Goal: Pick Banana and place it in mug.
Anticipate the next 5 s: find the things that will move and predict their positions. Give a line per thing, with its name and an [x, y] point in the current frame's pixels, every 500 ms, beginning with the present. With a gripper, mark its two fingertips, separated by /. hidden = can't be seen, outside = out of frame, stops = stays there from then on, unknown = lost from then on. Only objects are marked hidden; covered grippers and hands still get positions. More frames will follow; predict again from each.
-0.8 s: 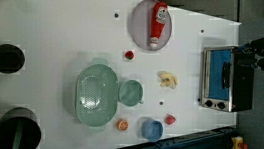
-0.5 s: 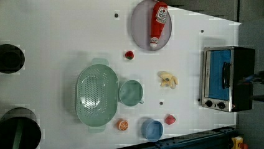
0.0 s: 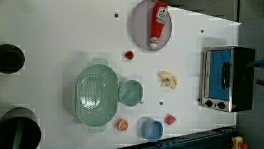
peeled toy banana: [168, 80] [168, 80] [168, 80] [168, 80] [168, 77] [170, 76] [178, 81] [187, 79] [197, 76] [170, 81] [146, 77]
black robot gripper: [247, 65]/[256, 82] [198, 80]/[211, 88] [176, 82]/[182, 82] [166, 83]/[168, 85] [166, 82]/[168, 83] [168, 82]/[169, 83] [176, 87]/[177, 88] [183, 86]/[184, 88] [191, 86]/[192, 88] [165, 91]/[166, 93] [142, 86]/[144, 88]

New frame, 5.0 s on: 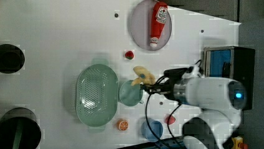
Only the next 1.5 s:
peeled toy banana: [144, 77] [135, 87] [132, 91] [132, 92]
black robot gripper: [140, 86]/[142, 88] [133, 93]/[134, 95] [137, 88]/[141, 90] [175, 79]/[180, 79]

